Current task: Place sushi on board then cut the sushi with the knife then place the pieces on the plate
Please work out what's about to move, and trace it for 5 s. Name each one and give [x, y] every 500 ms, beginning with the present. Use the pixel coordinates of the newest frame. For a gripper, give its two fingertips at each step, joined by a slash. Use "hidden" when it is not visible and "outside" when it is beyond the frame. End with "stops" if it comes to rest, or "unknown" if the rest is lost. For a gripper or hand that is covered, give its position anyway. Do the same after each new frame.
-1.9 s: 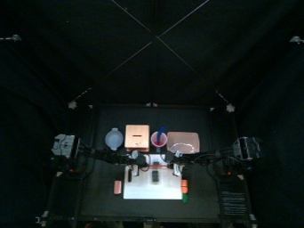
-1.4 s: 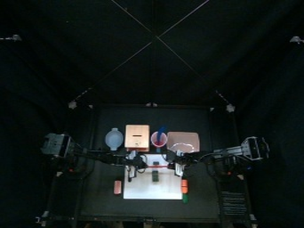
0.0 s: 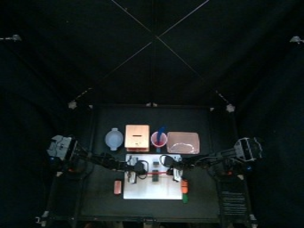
red toy knife: [159, 173] [159, 175] [158, 176] [158, 178] [158, 179] [158, 179] [159, 180] [159, 181] stops
dark green sushi roll piece: [155, 179] [155, 182] [155, 183] [155, 183] [155, 183] [155, 183] [155, 183] [155, 183] [155, 185] [155, 187] [155, 188]
left gripper: [148, 172]/[148, 174] [147, 174]/[147, 176] [147, 175]/[147, 177] [146, 177]/[146, 179] [147, 178]/[147, 180] [147, 178]/[147, 180] stops
right gripper: [166, 172]/[166, 175] [166, 174]/[166, 176] [166, 175]/[166, 178] [166, 176]/[166, 179] [166, 177]/[166, 180] [166, 178]/[166, 181] [167, 179]/[167, 182] [167, 179]/[167, 182] stops

